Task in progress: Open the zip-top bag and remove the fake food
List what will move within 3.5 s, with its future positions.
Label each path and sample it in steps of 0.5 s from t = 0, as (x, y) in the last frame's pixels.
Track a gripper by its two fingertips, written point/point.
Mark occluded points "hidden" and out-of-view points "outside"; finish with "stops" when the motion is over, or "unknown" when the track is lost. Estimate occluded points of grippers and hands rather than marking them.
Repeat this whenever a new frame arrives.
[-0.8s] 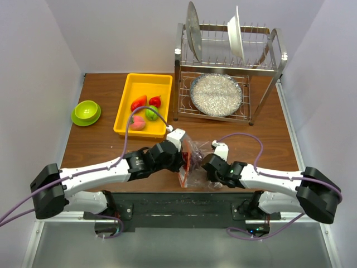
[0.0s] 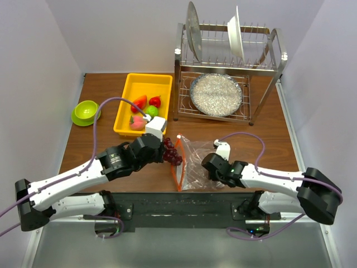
bunch of dark red fake grapes: (171, 152) (145, 121) (142, 91) (147, 78) (146, 88) stops
robot's left gripper: (165, 148)/(165, 148) (145, 120)/(145, 120) (136, 80)/(136, 80) (150, 67)/(150, 67) (136, 78)/(144, 75) (128, 83)/(144, 77) (155, 132)/(173, 132) (160, 147)/(178, 150)
robot's right gripper: (210, 172)/(215, 172) (213, 170)/(218, 170) (208, 166)/(213, 165) (205, 163)/(211, 162) (203, 162)/(210, 161) (199, 162)/(211, 160) (201, 157)/(217, 155) (207, 155)/(223, 154)

